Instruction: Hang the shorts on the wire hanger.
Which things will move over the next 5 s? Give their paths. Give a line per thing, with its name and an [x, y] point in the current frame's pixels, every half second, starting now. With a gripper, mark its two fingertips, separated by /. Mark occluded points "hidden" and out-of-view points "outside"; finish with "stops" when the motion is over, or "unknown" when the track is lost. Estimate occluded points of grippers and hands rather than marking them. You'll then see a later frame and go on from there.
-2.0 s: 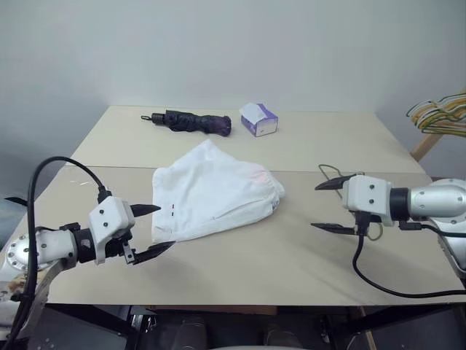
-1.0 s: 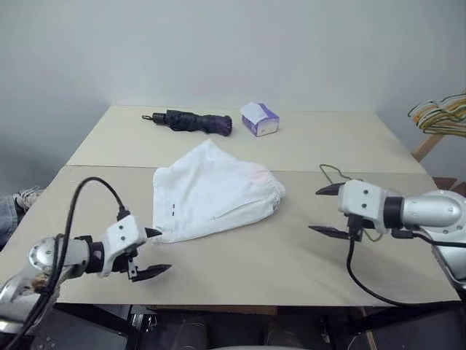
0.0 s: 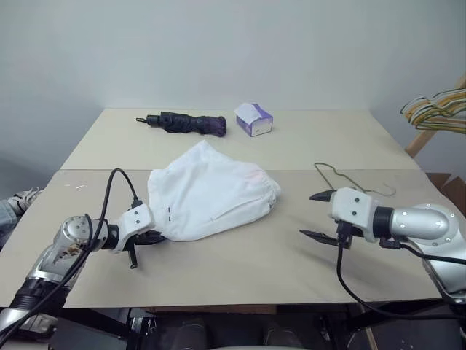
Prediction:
white shorts: [207, 195] [203, 191] [202, 190] [205, 191] [211, 202] [216, 223] [221, 168] [221, 107] [214, 207] [211, 227] [209, 233]
green wire hanger: [352, 196] [349, 194] [348, 193] [348, 193] [347, 194] [343, 197] [350, 194] [346, 192] [341, 195] stops
left gripper: [162, 234]/[165, 238] [146, 222]/[150, 226] [143, 223]/[147, 227] [144, 228]/[147, 233] [142, 247]/[145, 251] [135, 272]/[138, 278] [162, 138]/[164, 142] [122, 87]/[127, 92] [136, 269]/[140, 274] [131, 286]/[129, 303] [148, 247]/[141, 282]
right gripper: [309, 198]/[299, 230] [283, 184]/[281, 213] [267, 185]/[268, 202] [276, 192]/[278, 197] [294, 210]/[295, 215] [297, 248]/[298, 254] [288, 127]/[288, 132] [303, 95]/[303, 100] [280, 224]/[282, 227] [289, 240]/[295, 257] [301, 228]/[310, 255]

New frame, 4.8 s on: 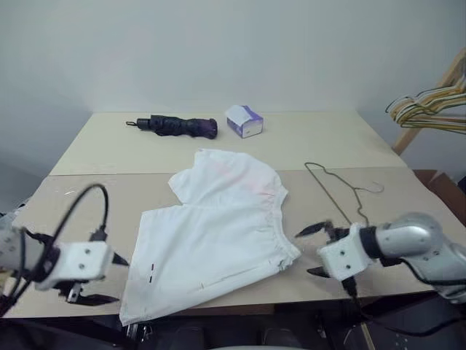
white shorts: [211, 232] [207, 235] [203, 238] [202, 238] [202, 238] [205, 238] stops
green wire hanger: [343, 195] [336, 191] [331, 188] [328, 187] [323, 182] [278, 152] [242, 127] [242, 131] [231, 115] [228, 105] [229, 104]
left gripper: [130, 265]/[120, 300] [175, 220]/[173, 256] [210, 188]/[215, 226] [217, 190]/[223, 228] [218, 168]/[233, 201] [223, 139]/[231, 153] [224, 117]/[227, 118] [221, 125]/[224, 126] [214, 113]/[216, 116] [199, 106]/[201, 109] [200, 107]/[203, 110]
right gripper: [294, 236]/[306, 271] [311, 216]/[317, 233] [323, 204]/[325, 207] [326, 209]/[328, 212] [325, 203]/[328, 207] [291, 188]/[290, 191] [263, 174]/[261, 177] [267, 173]/[261, 177] [287, 166]/[274, 189] [274, 187]/[271, 209] [261, 191]/[259, 213]

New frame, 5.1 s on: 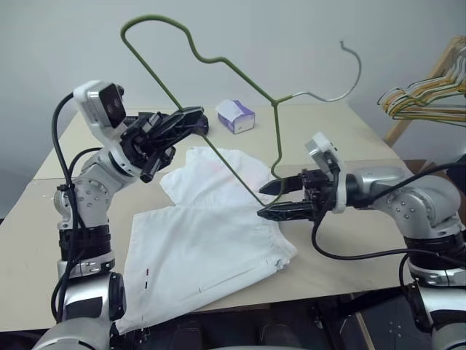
white shorts: [207, 237] [207, 237] [205, 237] [202, 238] [197, 240] [203, 238] [206, 236] [207, 235] [215, 228] [204, 226] [196, 232]
green wire hanger: [229, 104] [227, 107] [248, 118] [302, 144] [324, 212] [321, 227] [313, 222] [303, 210] [296, 187] [259, 161] [227, 169]
left gripper: [202, 107]/[204, 110] [200, 108]/[202, 111] [200, 130]/[205, 137] [202, 182]/[215, 201] [209, 200]/[217, 227] [209, 207]/[216, 236] [209, 209]/[217, 237] [211, 208]/[221, 237] [212, 208]/[223, 236] [180, 113]/[199, 148] [177, 128]/[180, 164]
right gripper: [258, 191]/[256, 213] [255, 201]/[254, 209] [267, 207]/[267, 210] [302, 213]/[302, 216] [333, 265]/[334, 268] [334, 276]/[335, 279] [330, 272]/[331, 275] [322, 256]/[322, 259] [313, 233]/[314, 236] [296, 199]/[297, 202] [274, 192]/[274, 196]

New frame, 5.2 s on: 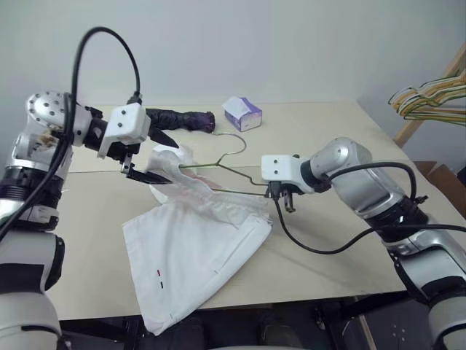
white shorts: [194, 236] [194, 236] [191, 236] [183, 238] [175, 241] [182, 237] [207, 230] [215, 226] [229, 208] [229, 209] [233, 210]
green wire hanger: [216, 176] [216, 178] [216, 176] [213, 159] [213, 151] [211, 150] [209, 162] [205, 171] [209, 166] [214, 166] [218, 163]
left gripper: [179, 147]/[173, 182] [178, 164]/[181, 178] [179, 162]/[183, 172] [174, 148]/[180, 158] [172, 140]/[178, 151] [168, 139]/[175, 151] [165, 151]/[172, 163] [163, 159]/[169, 170] [169, 154]/[175, 165] [175, 156]/[181, 167] [179, 154]/[186, 165]
right gripper: [265, 192]/[265, 196] [265, 194]/[265, 198] [275, 188]/[271, 200] [297, 176]/[282, 198] [255, 209]/[243, 217] [254, 209]/[252, 212] [276, 193]/[276, 196] [277, 178]/[277, 181] [260, 143]/[259, 146] [252, 154]/[251, 157] [259, 162]/[258, 170]

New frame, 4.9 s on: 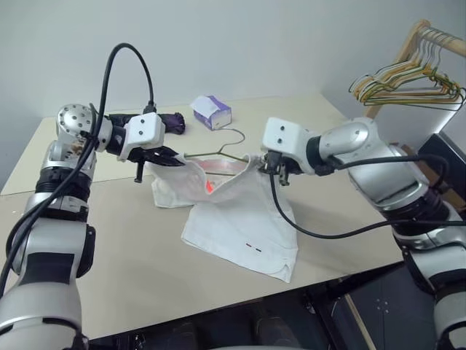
white shorts: [233, 210] [233, 210] [232, 210] [231, 209] [245, 204] [285, 198] [362, 188] [433, 193] [430, 195] [431, 201] [433, 206]
green wire hanger: [218, 163] [218, 163] [220, 163] [221, 160] [254, 151] [335, 144] [435, 142] hidden hidden hidden hidden
left gripper: [179, 154]/[186, 165] [178, 154]/[185, 164] [181, 154]/[187, 165] [185, 147]/[190, 164] [192, 132]/[196, 161] [192, 119]/[205, 152] [218, 118]/[232, 152] [218, 131]/[232, 163] stops
right gripper: [258, 165]/[258, 169] [262, 153]/[258, 171] [251, 152]/[244, 180] [255, 163]/[250, 172] [281, 166]/[278, 174] [344, 174]/[346, 180] [428, 166]/[429, 174] outside outside outside outside

